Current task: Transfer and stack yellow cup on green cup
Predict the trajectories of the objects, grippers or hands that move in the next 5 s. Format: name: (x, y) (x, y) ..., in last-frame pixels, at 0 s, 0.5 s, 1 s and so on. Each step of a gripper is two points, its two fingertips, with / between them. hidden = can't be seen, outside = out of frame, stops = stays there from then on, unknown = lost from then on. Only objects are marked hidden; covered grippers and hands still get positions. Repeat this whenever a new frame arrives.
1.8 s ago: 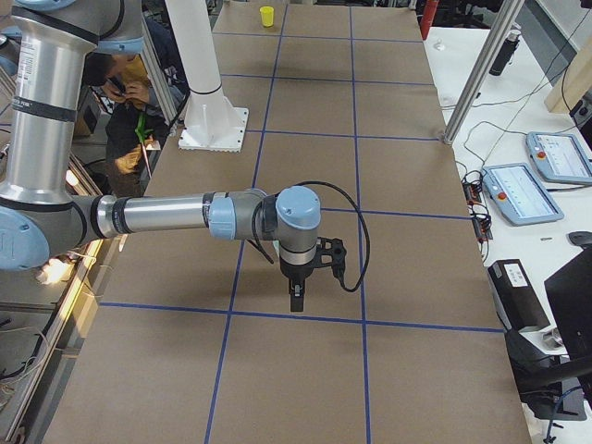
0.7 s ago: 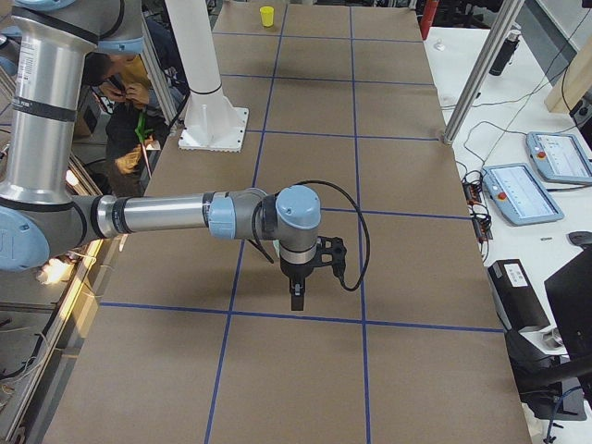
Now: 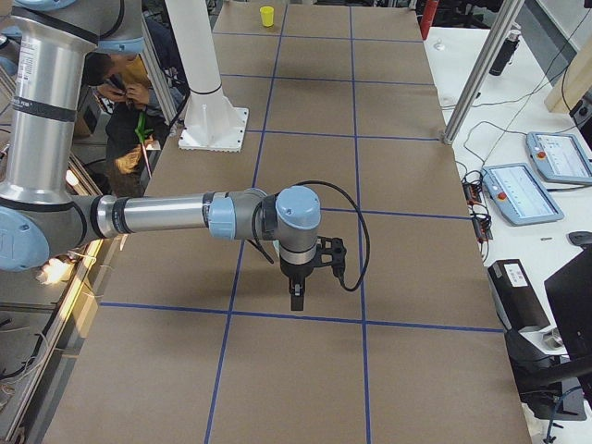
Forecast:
robot's left gripper: outside outside outside outside outside outside outside outside outside outside (278, 6)/(288, 5)
robot's right gripper: (297, 275)/(297, 306) (297, 273)/(297, 304) (295, 272)/(295, 304) (294, 272)/(294, 304) (293, 273)/(293, 304) (286, 276)/(284, 308) (279, 279)/(277, 311) (279, 280)/(277, 313) (281, 281)/(279, 313) stops

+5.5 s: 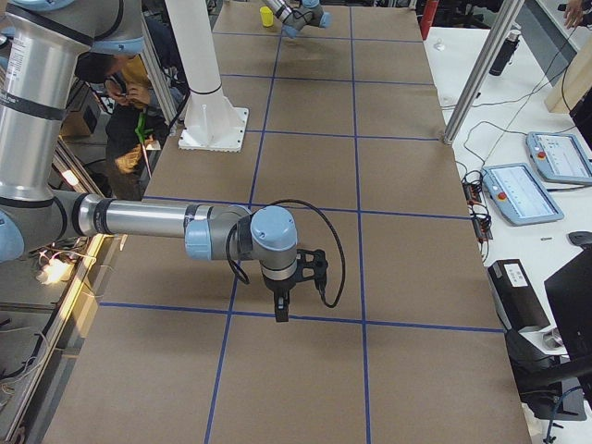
robot's left gripper: (273, 11)/(282, 9) (267, 14)/(276, 11) (265, 15)/(273, 12) (263, 16)/(270, 11) (261, 17)/(268, 12) (261, 16)/(266, 13) (264, 12)/(270, 10) outside outside outside outside/(337, 1)
robot's right gripper: (284, 282)/(284, 315) (286, 283)/(287, 315) (286, 283)/(287, 316) (286, 283)/(287, 316) (286, 284)/(287, 316) (286, 284)/(287, 316) (288, 283)/(289, 315) (291, 281)/(293, 313) (298, 277)/(301, 309) (303, 274)/(306, 306) (303, 274)/(306, 306)

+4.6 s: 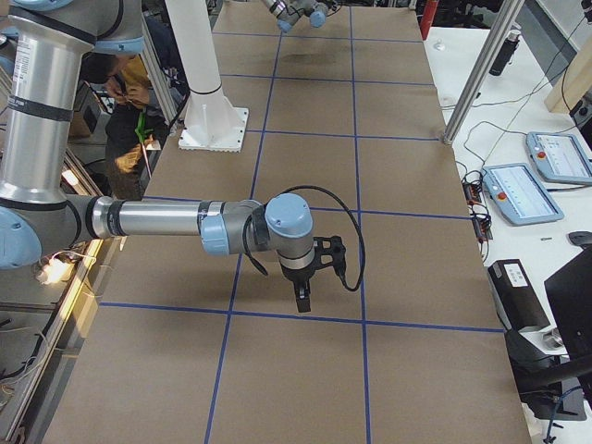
yellow cup: hidden hidden hidden (353, 15) (342, 35) (332, 54) (324, 69) (323, 71) (322, 74) stops
robot's left gripper: outside outside/(340, 3) (347, 4)/(352, 12) (359, 14)/(360, 21) (361, 31)/(355, 37) (346, 60)/(335, 63) (330, 73)/(315, 74) (327, 79)/(312, 79) (327, 81)/(311, 82) stops
robot's right gripper: (303, 274)/(306, 306) (303, 275)/(306, 306) (303, 274)/(306, 306) (303, 270)/(306, 302) (304, 266)/(308, 298) (316, 248)/(322, 280) (323, 217)/(331, 249) (339, 169)/(346, 199) (349, 116)/(353, 143) (342, 84)/(343, 109) (325, 74)/(325, 97)

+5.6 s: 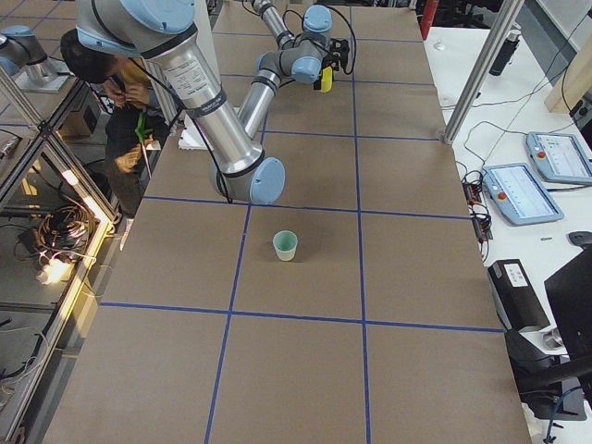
robot's right gripper: (318, 67)/(318, 88) (323, 71)/(322, 91) (328, 71)/(327, 91) (330, 73)/(329, 92) (326, 64)/(326, 85) (325, 69)/(324, 88) (325, 72)/(323, 89) (322, 78)/(321, 94) (319, 84)/(318, 95) stops

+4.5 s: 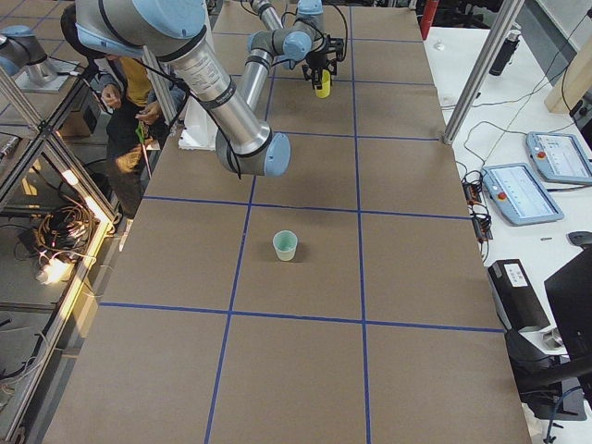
yellow cup: (322, 84) (327, 91) (334, 99) (346, 113) (363, 132) (366, 138) (368, 142) (359, 150) (346, 158) (333, 167) (313, 193)
robot's left gripper: (329, 85)/(314, 88) (330, 84)/(311, 87) (331, 83)/(310, 87) (340, 82)/(320, 89) (359, 76)/(341, 86) (378, 56)/(363, 69) (378, 36)/(367, 49) (370, 6)/(363, 18) outside/(354, 9) outside/(345, 9) outside/(342, 8)
robot's right gripper: (320, 87)/(320, 89) (321, 87)/(320, 88) (323, 95)/(323, 96) (346, 112)/(346, 113) (363, 131)/(363, 132) (367, 142)/(367, 142) (369, 145)/(369, 146) (367, 150)/(367, 151) (361, 158)/(361, 159) (338, 170)/(338, 171) (311, 193)/(311, 194)

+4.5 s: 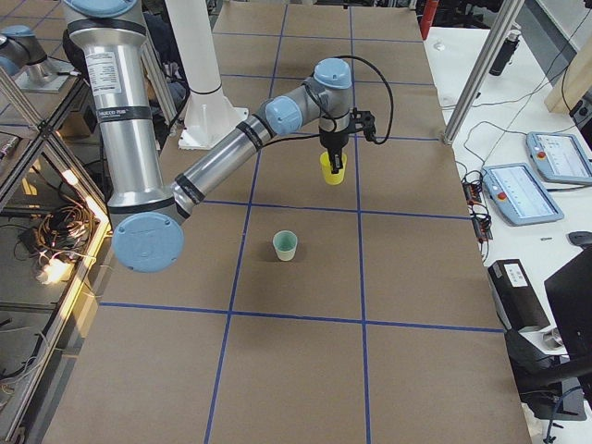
yellow cup: (333, 167) (312, 194) (293, 219) (290, 227) (287, 235) (285, 241) stops
robot's left gripper: outside/(345, 9) outside/(342, 8) outside/(342, 8) outside/(342, 8) outside/(342, 7) outside/(342, 7) outside/(340, 7) outside/(336, 4) outside/(324, 1) outside outside
robot's right gripper: (337, 171)/(337, 172) (310, 194)/(310, 195) (292, 229)/(292, 230) (286, 237)/(286, 238) (288, 239)/(288, 240) (290, 227)/(291, 246) (307, 225)/(307, 253) (315, 255)/(320, 285) (307, 274)/(311, 305) (306, 276)/(310, 307) (304, 277)/(308, 308)

